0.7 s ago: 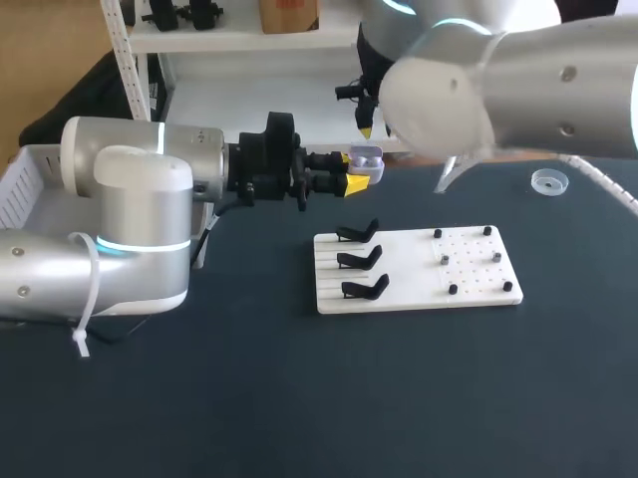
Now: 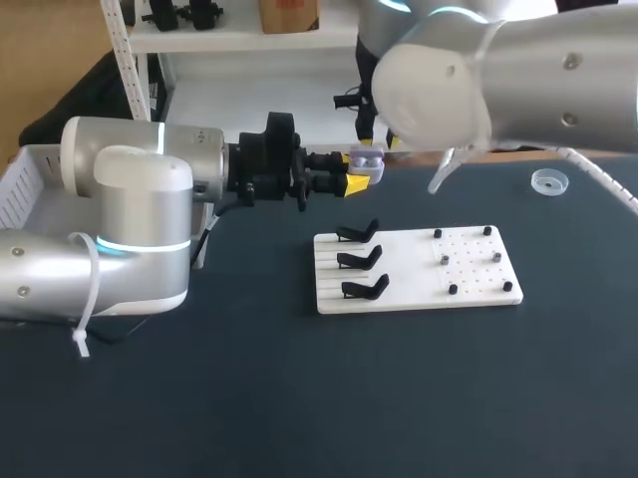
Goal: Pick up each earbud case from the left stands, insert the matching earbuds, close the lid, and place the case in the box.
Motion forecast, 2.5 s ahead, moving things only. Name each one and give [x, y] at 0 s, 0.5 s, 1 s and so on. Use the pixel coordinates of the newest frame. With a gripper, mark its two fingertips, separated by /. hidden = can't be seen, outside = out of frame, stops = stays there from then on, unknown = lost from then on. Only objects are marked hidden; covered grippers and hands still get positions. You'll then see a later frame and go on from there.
lavender earbud case: [366, 165] [366, 168] [346, 152] [272, 162] [199, 171] [140, 178]
robot's left gripper: [364, 169]/[367, 179] [364, 169]/[367, 180] [346, 151]/[348, 162] [269, 143]/[273, 153] [179, 142]/[185, 152] [134, 183]/[140, 191]
robot's right gripper: [372, 146]/[390, 145] [371, 150]/[390, 148] [378, 154]/[435, 164] [385, 170]/[445, 183] [386, 186]/[446, 200] [372, 183]/[432, 196]

